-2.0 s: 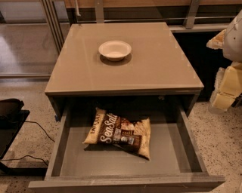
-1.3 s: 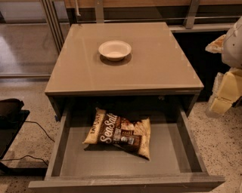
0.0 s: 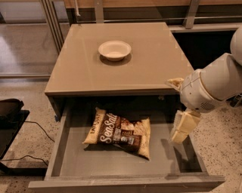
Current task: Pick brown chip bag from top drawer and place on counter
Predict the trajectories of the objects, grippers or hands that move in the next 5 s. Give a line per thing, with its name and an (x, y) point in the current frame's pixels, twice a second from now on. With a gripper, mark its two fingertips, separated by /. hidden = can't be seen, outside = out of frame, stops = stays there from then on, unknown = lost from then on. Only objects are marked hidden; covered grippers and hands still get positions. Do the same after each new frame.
brown chip bag: (119, 133) (119, 133) (119, 133) (119, 133) (119, 133) (119, 133) (119, 134) (118, 136) (117, 136) (116, 136) (114, 136)
robot gripper: (166, 83)/(173, 143) (152, 98)/(156, 153) (144, 110)/(143, 161) (139, 116)/(133, 164) (135, 118)/(123, 164) (132, 121)/(120, 163) (129, 123)/(119, 159) (127, 127)/(120, 151) (125, 128)/(120, 146) (125, 127)/(121, 143) (125, 124)/(120, 141)

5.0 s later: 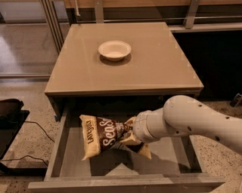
brown chip bag: (114, 136) (116, 123) (120, 104) (131, 85) (155, 66) (183, 46) (193, 29) (186, 28) (182, 35) (174, 47) (168, 56)
robot gripper: (125, 124)/(120, 141) (127, 108)/(122, 128) (132, 86)/(127, 108) (144, 65)/(137, 90) (167, 47)/(160, 72) (199, 30)/(187, 55) (212, 18)/(197, 41) (203, 19)/(189, 40) (199, 26)/(185, 44) (190, 41)/(178, 57) (182, 51)/(171, 65)

